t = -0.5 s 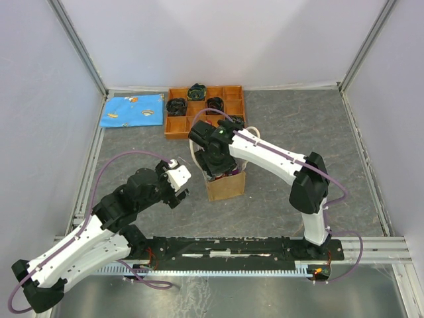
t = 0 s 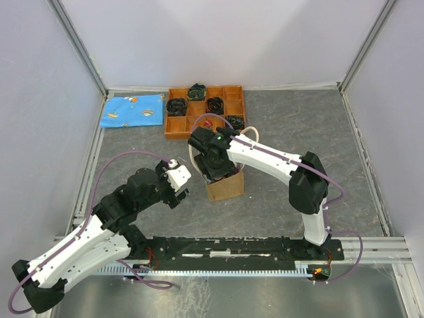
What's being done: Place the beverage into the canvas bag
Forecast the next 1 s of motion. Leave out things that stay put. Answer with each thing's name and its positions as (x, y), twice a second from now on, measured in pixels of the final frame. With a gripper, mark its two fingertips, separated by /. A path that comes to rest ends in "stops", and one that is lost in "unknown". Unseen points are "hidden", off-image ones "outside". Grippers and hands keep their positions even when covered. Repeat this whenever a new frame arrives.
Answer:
robot's right gripper: (211, 184)/(225, 176) (206, 181)/(226, 170) (204, 168)/(226, 158)

